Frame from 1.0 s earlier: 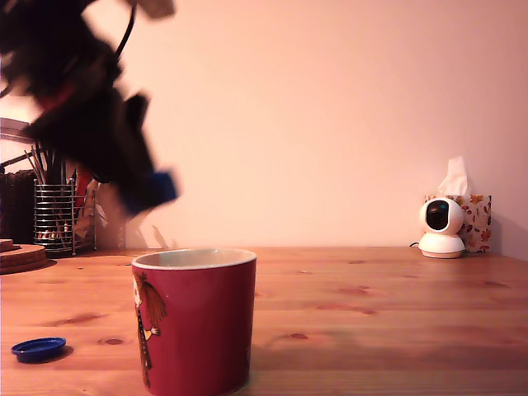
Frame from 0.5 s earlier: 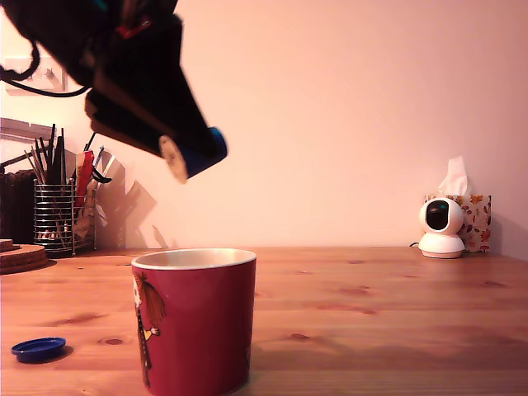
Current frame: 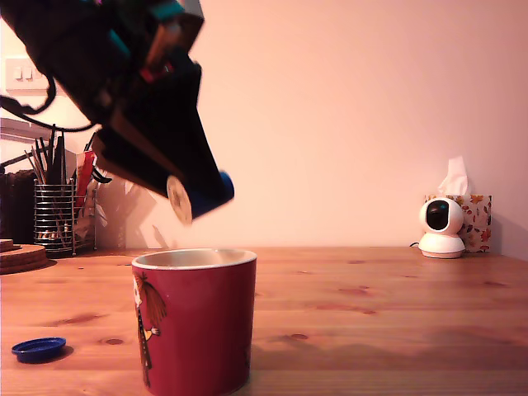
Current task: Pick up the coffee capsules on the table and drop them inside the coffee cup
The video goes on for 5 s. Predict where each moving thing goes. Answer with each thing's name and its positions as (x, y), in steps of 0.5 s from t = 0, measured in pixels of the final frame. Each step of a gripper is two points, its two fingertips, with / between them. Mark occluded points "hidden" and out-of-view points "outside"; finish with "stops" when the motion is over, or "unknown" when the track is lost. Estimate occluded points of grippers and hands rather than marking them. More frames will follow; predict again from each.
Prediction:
blue coffee capsule: (200, 196) (197, 214) hidden hidden hidden hidden hidden hidden hidden hidden hidden
black robot gripper: (220, 198)/(191, 203) (219, 215)/(189, 220) (210, 225)/(182, 233) (201, 223)/(181, 229) (192, 212)/(182, 215) (192, 157)/(187, 160) (173, 99)/(168, 103) (100, 55)/(97, 57) (36, 40)/(32, 44) outside outside

